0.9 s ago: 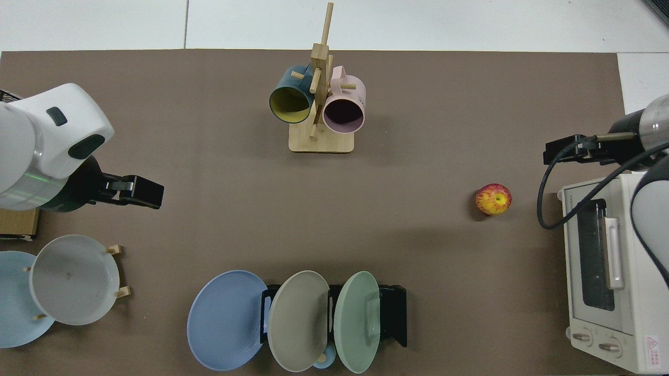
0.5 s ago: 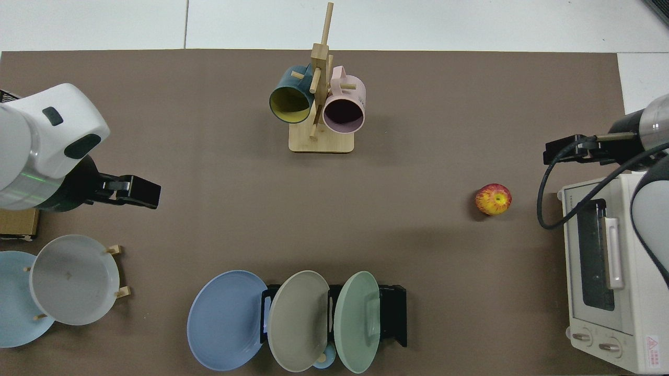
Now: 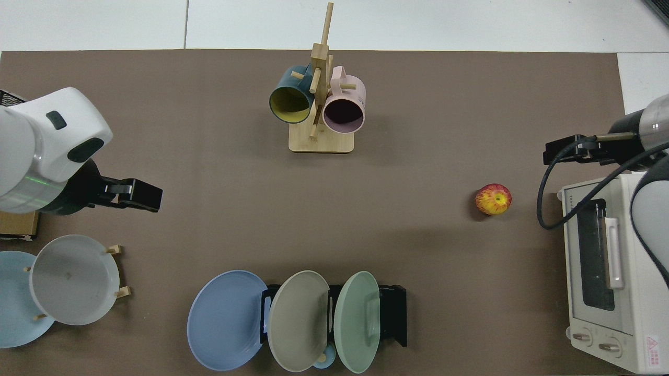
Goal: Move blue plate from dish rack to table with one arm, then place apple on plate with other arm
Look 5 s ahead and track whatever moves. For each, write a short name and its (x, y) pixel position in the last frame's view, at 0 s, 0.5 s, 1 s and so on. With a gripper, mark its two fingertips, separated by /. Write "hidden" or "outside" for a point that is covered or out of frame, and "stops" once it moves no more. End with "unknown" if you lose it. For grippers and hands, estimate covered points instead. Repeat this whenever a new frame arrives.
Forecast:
blue plate: (228, 320) (228, 320) (228, 320) (231, 320) (212, 313) (211, 256) (266, 212) (282, 202) (303, 200) (327, 214) (330, 216)
red-yellow apple: (493, 198) (493, 198) (493, 198) (493, 198) (493, 198) (493, 198) (504, 185) (519, 172) (515, 175) (508, 181) (473, 189)
robot's left gripper: (155, 205)/(96, 202) (173, 272)/(120, 267) (222, 306)/(180, 300) (222, 314)/(199, 311) (196, 305)/(191, 304) (178, 250)/(173, 250) (236, 205)/(233, 205) (255, 194)/(252, 195) (278, 193)/(274, 193) (296, 213)/(285, 213) (260, 219)/(241, 216)
robot's right gripper: (601, 159)/(549, 159) (574, 161)/(524, 162) (526, 177)/(484, 179) (514, 184)/(476, 186) (513, 192)/(477, 192) (504, 201)/(475, 201) (513, 187)/(482, 187) (533, 174)/(498, 175) (528, 176)/(493, 178) (521, 182)/(486, 184) (491, 188)/(457, 192)

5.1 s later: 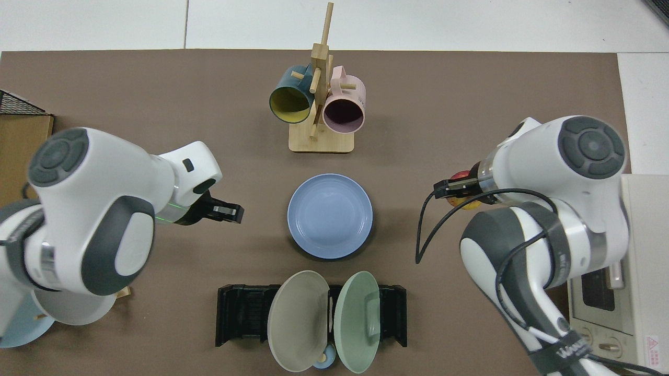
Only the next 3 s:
red-yellow apple: (466, 190) (380, 211) hidden hidden (331, 218) stops
robot's left gripper: (241, 218)/(221, 215) (184, 215)/(133, 203) (168, 214)/(113, 202) (168, 213)/(112, 201) (140, 206)/(84, 198) stops
robot's right gripper: (480, 190)/(445, 194) (400, 210)/(366, 210) (351, 221)/(319, 218) (348, 223)/(316, 219) (360, 210)/(321, 202) (446, 161)/(402, 160) (528, 155)/(483, 161)

